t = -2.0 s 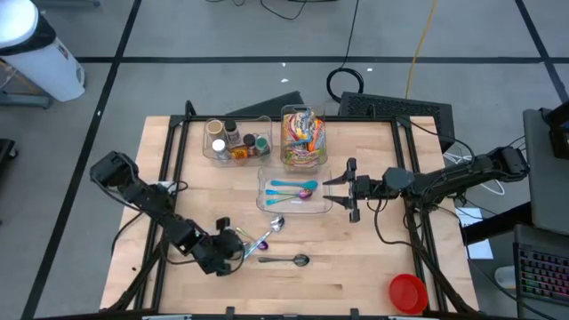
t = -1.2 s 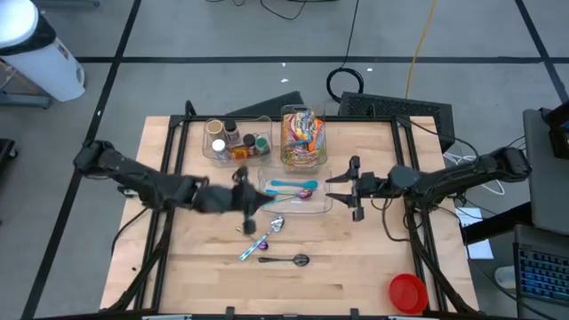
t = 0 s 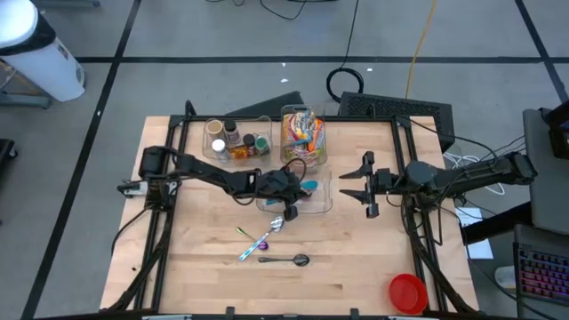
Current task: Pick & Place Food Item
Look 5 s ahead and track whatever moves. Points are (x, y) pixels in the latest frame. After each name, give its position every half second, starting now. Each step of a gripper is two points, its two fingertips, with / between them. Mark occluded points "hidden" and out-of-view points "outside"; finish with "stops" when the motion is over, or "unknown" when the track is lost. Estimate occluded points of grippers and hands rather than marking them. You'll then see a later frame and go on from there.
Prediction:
spoon with blue patterned handle: (264, 236) (264, 236) (264, 236) (264, 236) (264, 236) (263, 234) (262, 232) (268, 228) (274, 224) (281, 199) (294, 194)
robot's left gripper: (307, 195)/(307, 195) (307, 194)/(307, 196) (306, 188)/(307, 198) (279, 212)/(279, 229) (269, 227)/(272, 244) (263, 228)/(270, 242) (261, 231)/(265, 237) (264, 232)/(265, 234) (277, 228)/(277, 229) (290, 200)/(290, 201) (302, 191)/(301, 192)

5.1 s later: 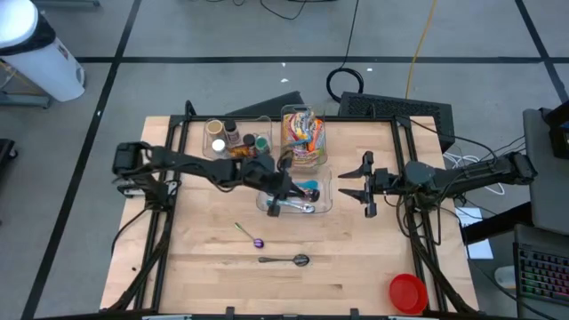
spoon with blue patterned handle: (296, 193) (300, 201) (298, 203) (296, 202) (295, 202) (293, 203) stops
robot's left gripper: (304, 194)/(303, 194) (308, 202)/(308, 203) (307, 203)/(307, 204) (302, 202)/(302, 203) (299, 201)/(299, 202) (298, 197)/(298, 200) (297, 190)/(298, 199) (273, 228)/(269, 243) (288, 249)/(284, 262) (289, 253)/(286, 265) (285, 252)/(285, 257)

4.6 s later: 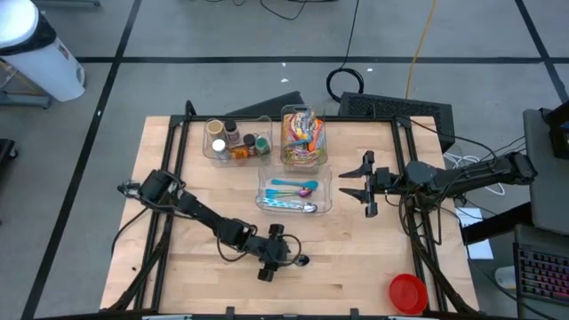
black metal spoon: (286, 260) (289, 254) (291, 248) (287, 215) (289, 185) (293, 179) (293, 182) stops
robot's left gripper: (289, 251)/(286, 263) (285, 254)/(285, 255) (292, 254)/(292, 254) (289, 227)/(289, 228) (289, 179)/(289, 180) (296, 181)/(296, 182) (296, 186)/(296, 186) (296, 183)/(296, 188) (297, 169)/(298, 178) (279, 208)/(276, 218) (254, 227)/(250, 237)

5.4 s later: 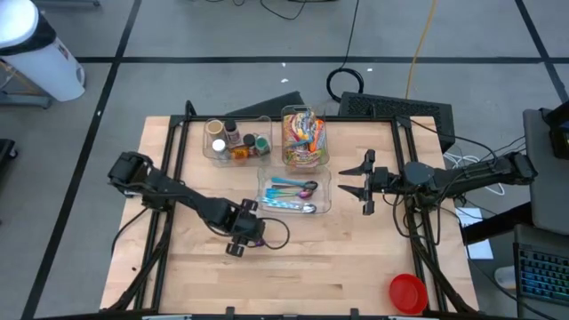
small purple spoon: (251, 236) hidden hidden (252, 236) (255, 235) (270, 228) (291, 204) (304, 197) (305, 201) (302, 202) (300, 202)
robot's left gripper: (251, 228)/(249, 237) (255, 224)/(253, 233) (257, 234)/(254, 243) (250, 232)/(248, 241) (253, 236)/(252, 237) (267, 240)/(266, 240) (295, 199)/(295, 200) (305, 195)/(305, 195) (305, 205)/(305, 205) (306, 194)/(305, 201) (296, 184)/(295, 192)

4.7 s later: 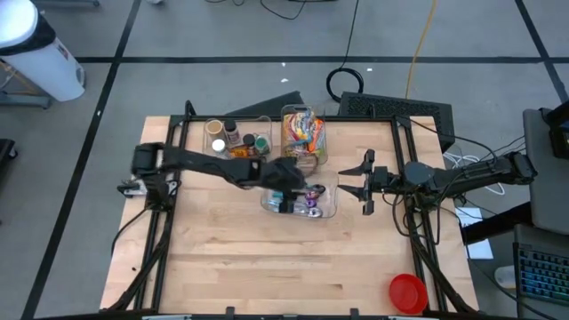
robot's left gripper: (307, 186)/(306, 195) (282, 191)/(280, 199) (238, 165)/(238, 173) (223, 170)/(224, 176) (225, 175)/(225, 182) stops
robot's right gripper: (338, 185)/(338, 174) (338, 185)/(338, 174) (338, 185)/(338, 174) (338, 185)/(338, 174) (337, 187)/(338, 176) (359, 182)/(360, 171) (356, 195)/(355, 185) (358, 201)/(356, 190) stops

